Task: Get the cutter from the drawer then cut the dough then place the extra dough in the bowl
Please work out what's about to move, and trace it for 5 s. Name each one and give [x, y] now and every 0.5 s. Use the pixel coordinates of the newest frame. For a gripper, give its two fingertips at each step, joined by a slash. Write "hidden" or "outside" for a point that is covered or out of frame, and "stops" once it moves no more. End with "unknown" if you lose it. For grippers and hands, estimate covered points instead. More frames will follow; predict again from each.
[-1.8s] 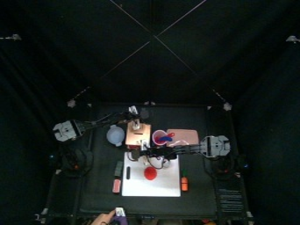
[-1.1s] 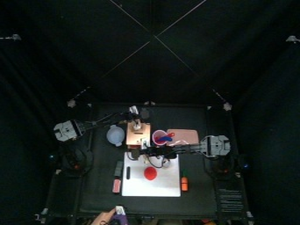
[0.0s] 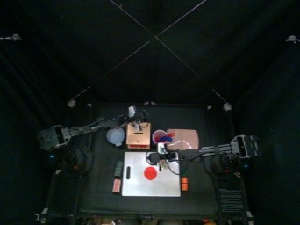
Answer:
round metal cutter: [166, 163] [166, 163] [166, 163] [166, 163] [166, 163] [166, 163] [166, 163] [159, 167] [152, 170] [150, 171] [150, 171]
left gripper: [145, 131]/[143, 124] [147, 134]/[146, 131] [144, 143]/[143, 139] [142, 151]/[141, 147] [142, 153]/[141, 149] [141, 153]/[140, 149] [140, 152]/[140, 148] stops
right gripper: [157, 160]/[157, 155] [167, 162]/[167, 155] [169, 163]/[168, 155] [170, 164]/[170, 155] [168, 165]/[167, 156] [165, 166]/[165, 159] [165, 165]/[165, 161] [159, 169]/[158, 164] [152, 172]/[152, 167] [150, 174]/[149, 169] [150, 174]/[149, 169]

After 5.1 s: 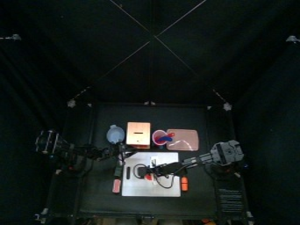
left gripper: [138, 151]/[138, 148] [138, 151]/[137, 148] [138, 151]/[137, 149] [138, 152]/[137, 149] [138, 152]/[138, 149] [138, 151]/[138, 149] [138, 151]/[137, 148] [140, 155]/[139, 151] [143, 166]/[143, 161] [146, 175]/[146, 165] [147, 176]/[148, 166]
right gripper: [150, 174]/[149, 169] [150, 174]/[149, 170] [150, 174]/[149, 170] [150, 174]/[149, 170] [150, 175]/[149, 169] [150, 176]/[149, 168] [154, 176]/[153, 168] [159, 173]/[158, 167] [158, 174]/[158, 168] [156, 173]/[155, 167] [154, 174]/[153, 167]

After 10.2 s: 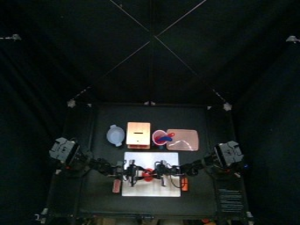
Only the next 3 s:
round metal cutter: [148, 173] [153, 171] [157, 169] [154, 168] [152, 169] stops
red dough: [148, 175] [153, 172] [157, 170] [154, 169] [152, 170] stops
left gripper: [145, 177]/[146, 171] [145, 174]/[145, 168] [145, 172]/[145, 166] [146, 172]/[146, 167] [146, 172]/[145, 167] [145, 167]/[145, 165] [146, 167]/[145, 166]
right gripper: [150, 176]/[150, 172] [153, 173]/[153, 169] [155, 171]/[155, 167] [154, 171]/[154, 166] [156, 173]/[155, 166] stops

